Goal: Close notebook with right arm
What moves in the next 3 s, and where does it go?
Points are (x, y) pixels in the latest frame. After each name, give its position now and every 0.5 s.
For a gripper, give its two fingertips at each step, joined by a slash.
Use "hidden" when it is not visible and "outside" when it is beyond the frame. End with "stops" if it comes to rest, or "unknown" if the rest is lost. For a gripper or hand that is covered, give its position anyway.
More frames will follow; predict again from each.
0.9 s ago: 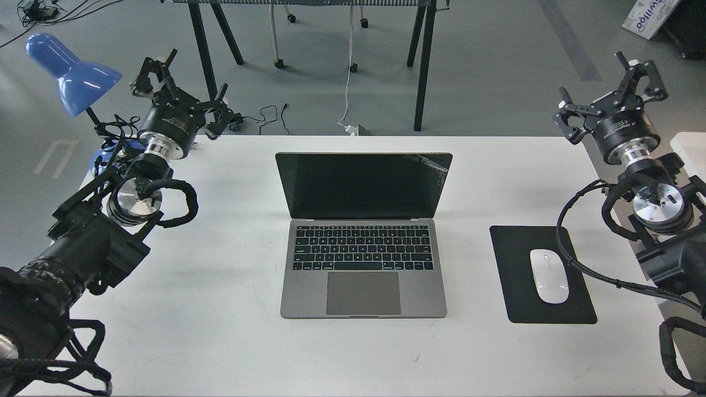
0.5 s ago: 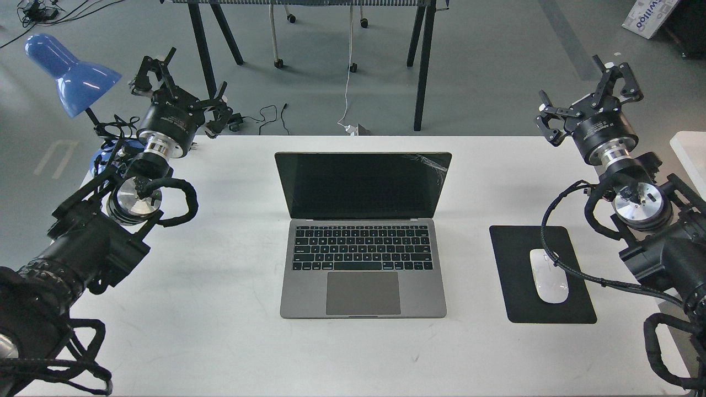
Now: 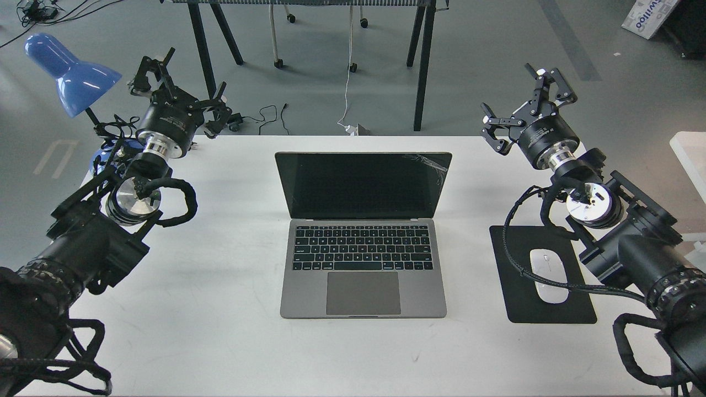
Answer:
grey laptop: (363, 235) (363, 239) (363, 263) stops
robot's right gripper: (527, 68)/(486, 104) (447, 72)/(418, 115) (417, 132)/(401, 177) (390, 212)/(392, 254) (390, 239)/(400, 278) (428, 123)/(416, 168) (570, 39)/(523, 79)

